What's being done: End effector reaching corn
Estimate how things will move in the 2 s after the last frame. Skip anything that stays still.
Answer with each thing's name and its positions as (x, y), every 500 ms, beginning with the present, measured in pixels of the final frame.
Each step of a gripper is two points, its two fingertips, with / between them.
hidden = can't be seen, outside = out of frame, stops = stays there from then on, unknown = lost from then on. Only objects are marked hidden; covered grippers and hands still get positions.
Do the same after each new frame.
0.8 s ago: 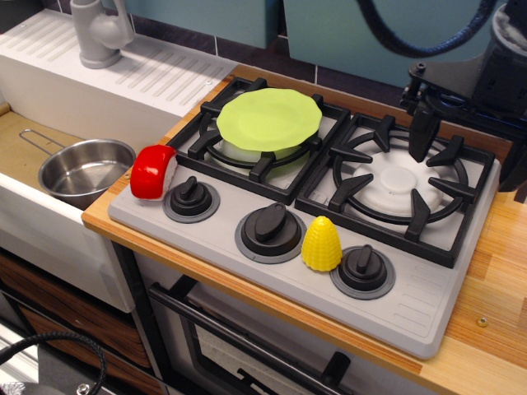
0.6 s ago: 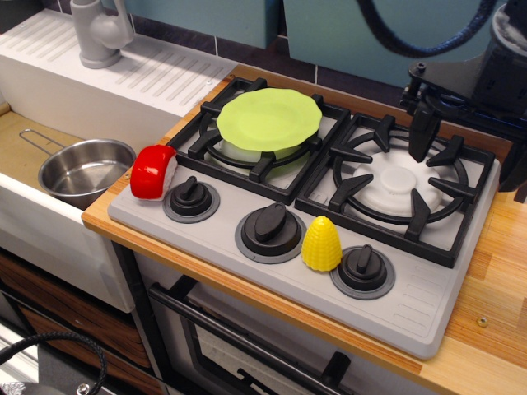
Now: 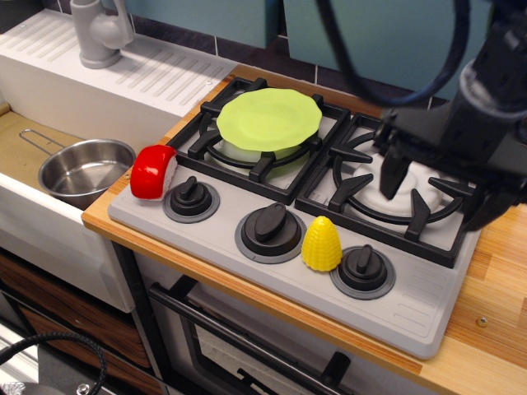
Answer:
black robot gripper: (387, 198)/(467, 230) (350, 192)/(427, 224) (321, 177)/(392, 211) (304, 171)/(372, 204) (297, 183)/(364, 216)

